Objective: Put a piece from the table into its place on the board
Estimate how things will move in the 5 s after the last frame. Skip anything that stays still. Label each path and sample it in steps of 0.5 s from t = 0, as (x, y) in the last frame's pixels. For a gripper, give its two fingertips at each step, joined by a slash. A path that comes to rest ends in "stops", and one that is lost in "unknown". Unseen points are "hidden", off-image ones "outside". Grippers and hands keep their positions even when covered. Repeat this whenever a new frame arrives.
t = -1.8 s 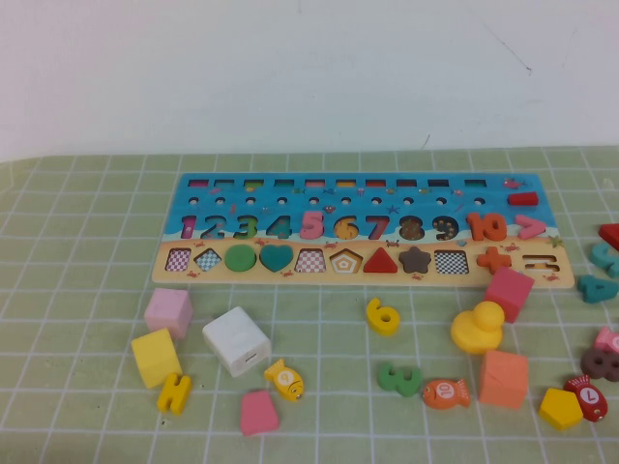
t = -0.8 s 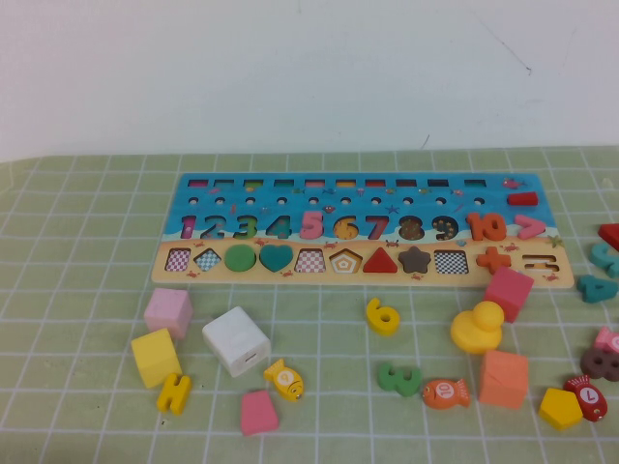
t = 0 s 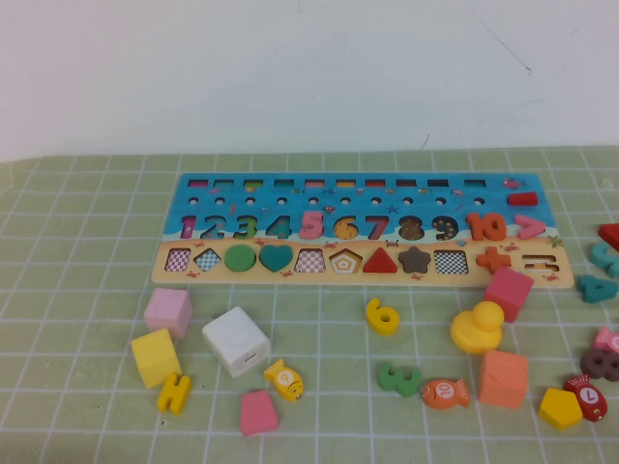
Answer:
yellow number 6 piece: (383, 317) (383, 317) (383, 317) (383, 317) (383, 317) (383, 317) (383, 317) (383, 317) (383, 317) (381, 317) (366, 317)
robot's left gripper: outside outside outside outside outside (19, 202)/(19, 202) (221, 205)/(221, 205) (372, 312)/(375, 313) (345, 311)/(388, 315) (362, 317)/(406, 318) (346, 319)/(375, 327)

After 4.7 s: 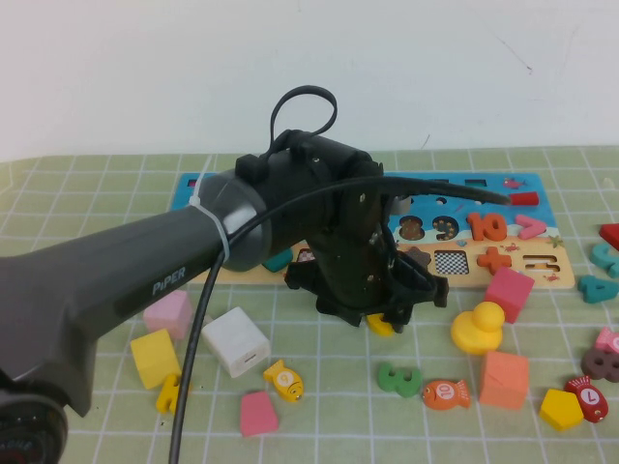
yellow number 6 piece: (380, 317) (356, 317) (345, 280) (341, 223) (344, 224) stops
robot's left gripper: (361, 320)/(397, 324) (339, 318)/(368, 327) (332, 277)/(360, 288) (317, 208)/(343, 219) (333, 205)/(355, 219) (339, 213)/(360, 227) (331, 219)/(353, 232) (332, 219)/(355, 232) (337, 193)/(365, 208) (321, 184)/(323, 185) (323, 209)/(323, 209)

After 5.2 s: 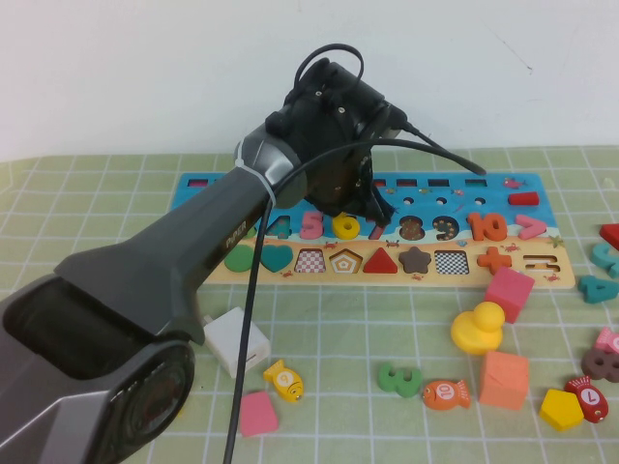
robot's left gripper: (328, 205)/(328, 205) (346, 207)/(346, 207) (331, 160)/(331, 160) outside outside (105, 102)/(105, 102) (73, 296)/(73, 296) outside outside (6, 451)/(6, 451) outside

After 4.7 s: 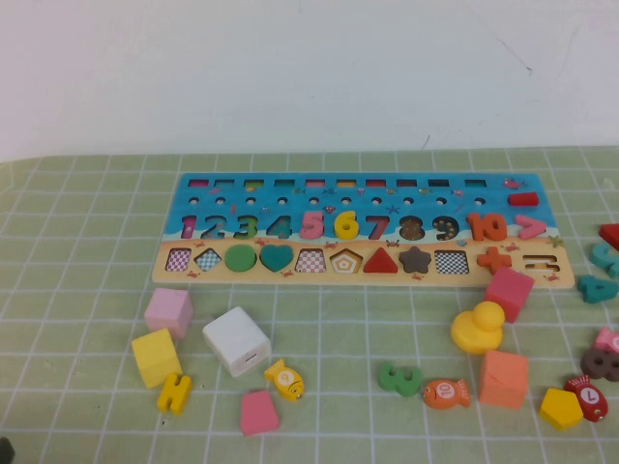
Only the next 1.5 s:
robot's left gripper: (10, 453)/(10, 453) outside stops

